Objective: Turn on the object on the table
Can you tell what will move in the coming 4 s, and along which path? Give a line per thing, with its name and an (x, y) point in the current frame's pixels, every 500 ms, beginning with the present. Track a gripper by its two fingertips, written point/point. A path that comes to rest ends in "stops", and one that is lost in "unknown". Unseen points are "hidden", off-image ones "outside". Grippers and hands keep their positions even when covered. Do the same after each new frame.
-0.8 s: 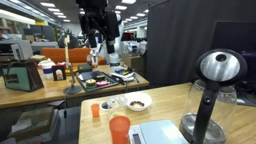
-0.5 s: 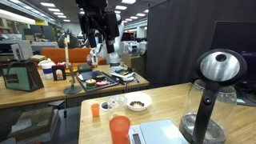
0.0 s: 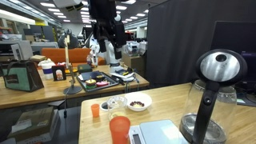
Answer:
robot gripper: (103, 51)/(118, 58) (122, 81)/(130, 93) (125, 92)/(129, 105) (126, 104)/(129, 119) (130, 125)/(134, 137) (136, 140)/(140, 142) outside outside outside

